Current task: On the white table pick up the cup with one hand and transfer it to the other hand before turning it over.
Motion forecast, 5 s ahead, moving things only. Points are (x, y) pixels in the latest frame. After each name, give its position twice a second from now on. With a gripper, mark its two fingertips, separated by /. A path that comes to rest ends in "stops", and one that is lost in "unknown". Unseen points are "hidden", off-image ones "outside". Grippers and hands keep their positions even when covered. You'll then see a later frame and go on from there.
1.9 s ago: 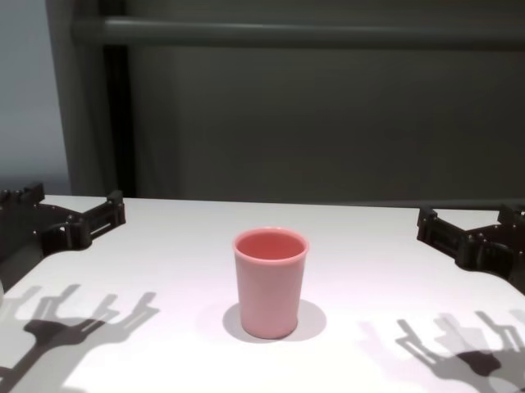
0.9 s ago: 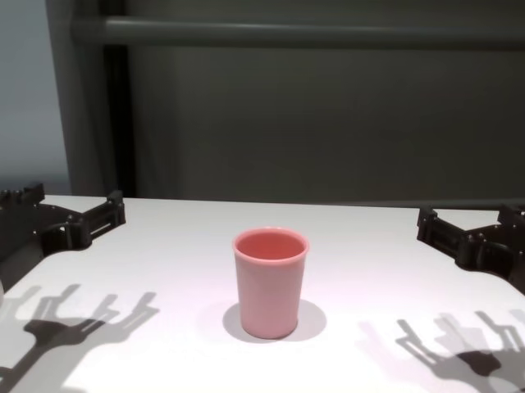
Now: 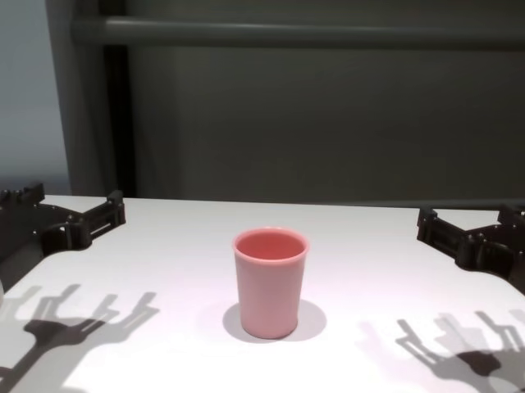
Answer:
robot's left gripper: (40, 187)/(114, 196) (40, 187)/(114, 196) (40, 187)/(114, 196) (41, 187)/(114, 196) (44, 171)/(114, 187) (45, 127)/(106, 162) (64, 92)/(110, 148) (104, 69)/(129, 140) (152, 62)/(150, 144) (189, 104)/(159, 185) (215, 168)/(166, 241)

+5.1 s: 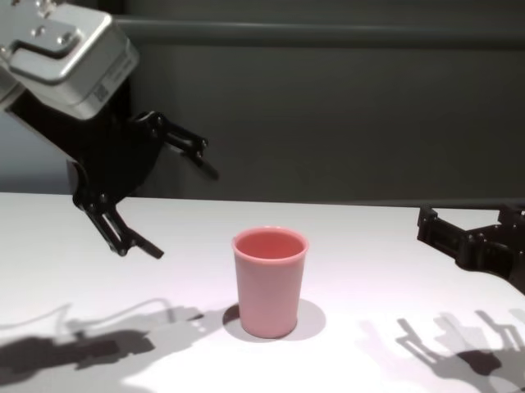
robot's left gripper: (220, 179)/(168, 250) (249, 215)/(184, 276) (279, 220)/(211, 275) (293, 228)/(225, 280) (291, 242)/(224, 291) (287, 252)/(220, 301) (282, 261)/(215, 310) (278, 264)/(213, 310) (271, 272)/(221, 306) (265, 280)/(238, 298) (261, 285)/(252, 291)

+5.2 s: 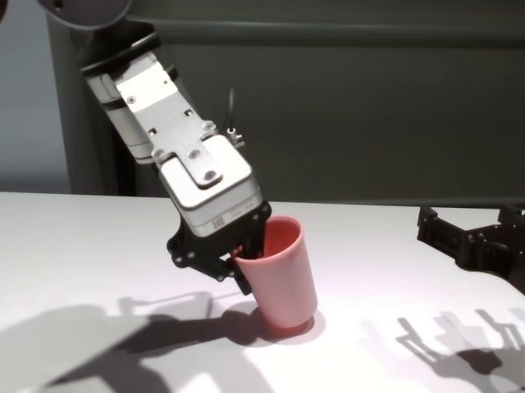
pink cup: (276, 271) (280, 275) (270, 237) (272, 143) (280, 62) (305, 25) (347, 28) (377, 35) (385, 37) (381, 36) (380, 36)
robot's left gripper: (261, 287)/(255, 290) (262, 286)/(257, 289) (260, 249)/(256, 253) (267, 168)/(265, 172) (283, 78)/(282, 82) (312, 30)/(312, 34) (353, 38)/(354, 41) (382, 49)/(383, 52) stops

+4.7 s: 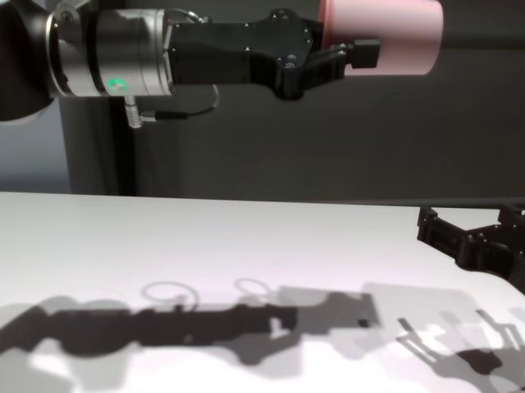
robot's right gripper: (428, 214)/(504, 214) (428, 214)/(504, 214) (428, 214)/(504, 214) (428, 214)/(505, 214) (463, 206)/outside outside outside outside outside outside outside/(489, 120)

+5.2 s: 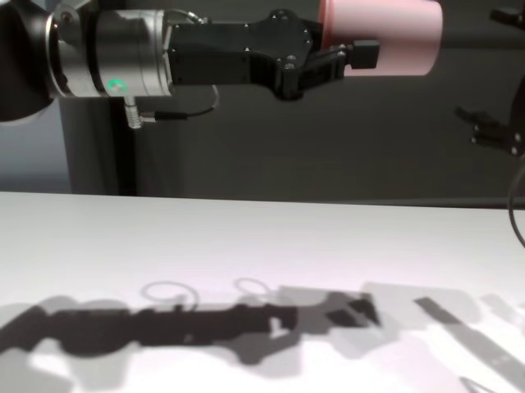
robot's right gripper: (504, 23)/(468, 112) (470, 16)/(436, 105) (458, 4)/(423, 96) outside/(416, 88) outside/(403, 84) outside/(396, 82) outside/(394, 84) outside/(389, 85) outside/(387, 82) outside/(389, 76) (412, 3)/(390, 73)

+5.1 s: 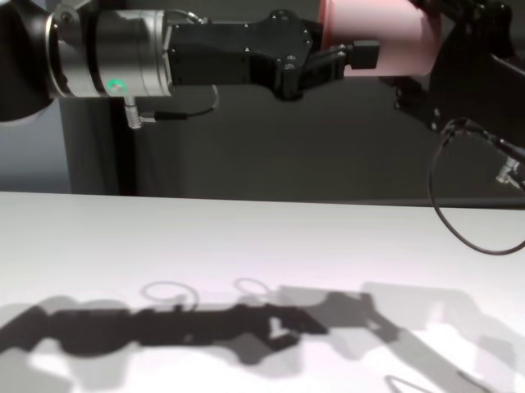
robot's left gripper: (385, 50)/(386, 54) (385, 50)/(386, 54) (386, 49)/(389, 55) (388, 41)/(397, 63) (386, 33)/(402, 73) (383, 30)/(402, 78) (383, 29)/(402, 78) (379, 30)/(399, 79) (325, 42)/(344, 90) (211, 54)/(237, 95) (121, 65)/(164, 98)

